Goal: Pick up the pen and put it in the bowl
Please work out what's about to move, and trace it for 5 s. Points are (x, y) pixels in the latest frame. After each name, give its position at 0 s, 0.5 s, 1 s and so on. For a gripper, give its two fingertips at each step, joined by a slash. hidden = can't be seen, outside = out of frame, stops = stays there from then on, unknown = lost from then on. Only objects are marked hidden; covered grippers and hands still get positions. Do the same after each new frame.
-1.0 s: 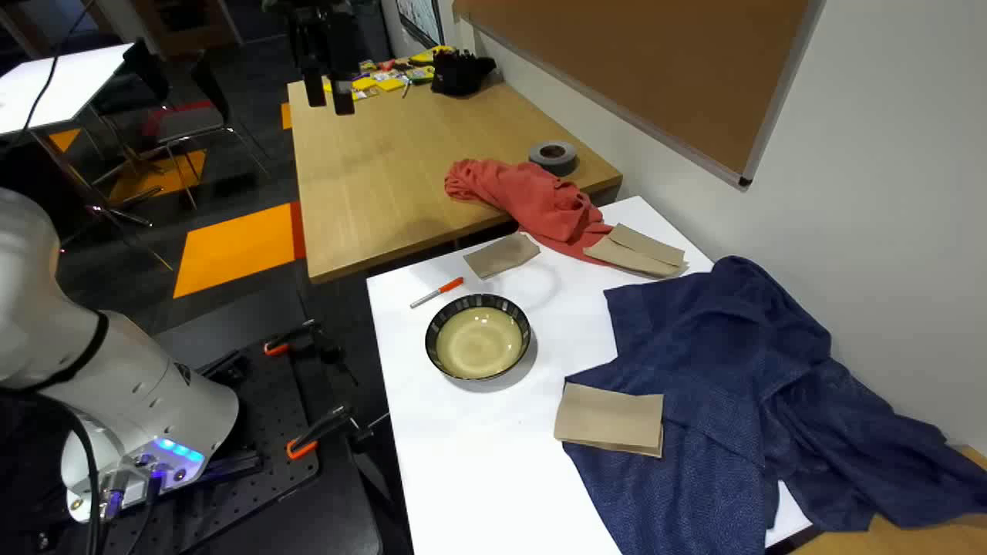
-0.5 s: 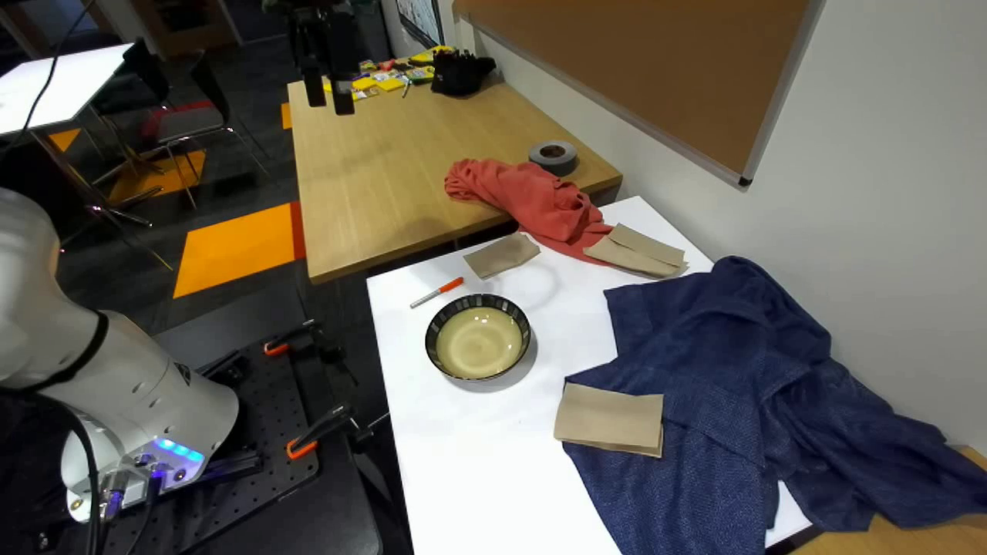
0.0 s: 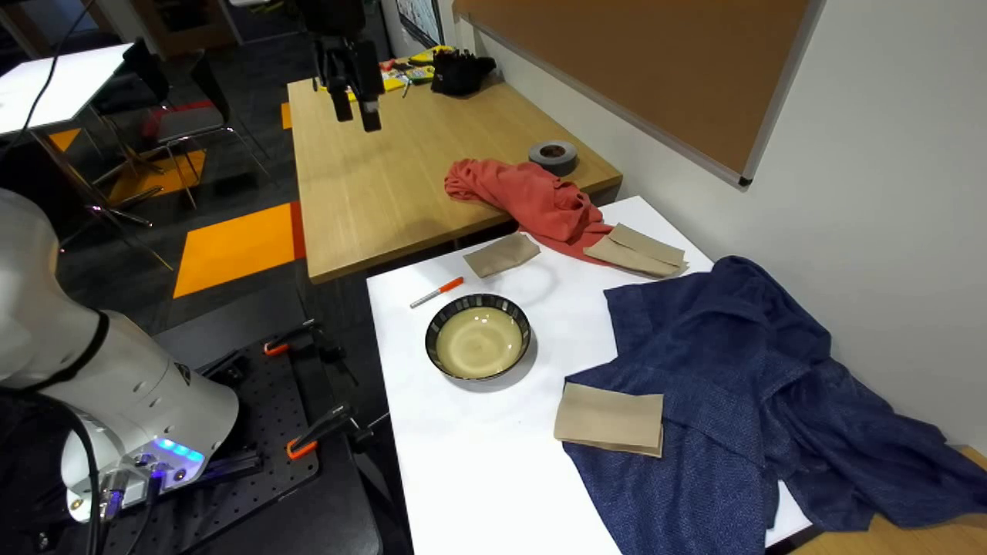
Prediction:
gripper: (374, 129)/(348, 120) (407, 179)/(380, 166) (423, 223)/(397, 206) (428, 255)/(403, 237) (433, 272)/(409, 254) (433, 275)/(409, 256) (437, 285)/(414, 266) (441, 295)/(418, 277) (444, 296)/(422, 279) (440, 294)/(431, 287) (440, 287)/(437, 284)

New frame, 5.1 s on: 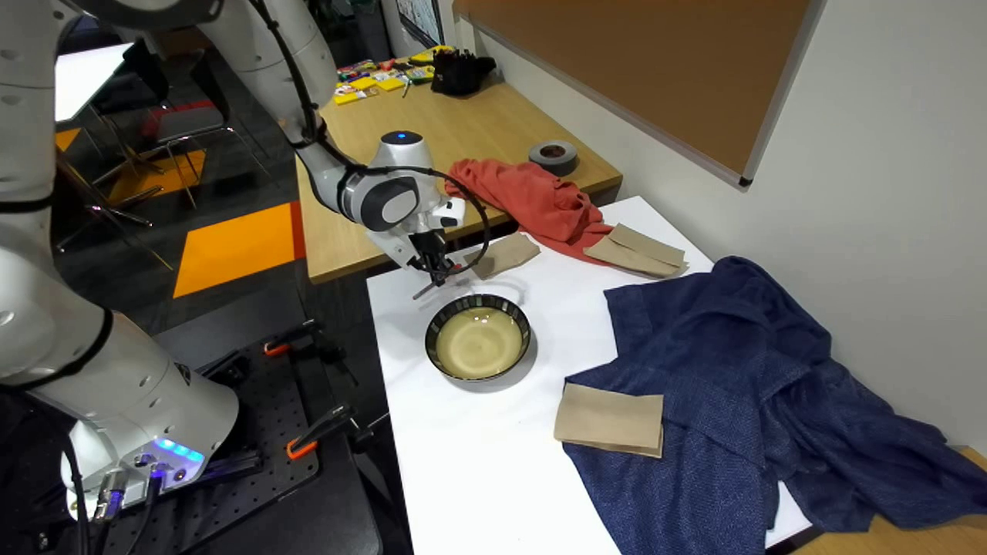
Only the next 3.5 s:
pen with orange cap: (438, 282) (447, 255) (463, 254) (474, 273) (483, 294) (473, 308) (475, 325) (480, 341)
gripper: (441, 283)/(438, 281) (450, 255)/(447, 252) (467, 254)/(465, 250) (483, 275)/(482, 271) (483, 298)/(483, 293) (473, 311)/(473, 306) (473, 322)/(473, 309) (473, 325)/(473, 295)

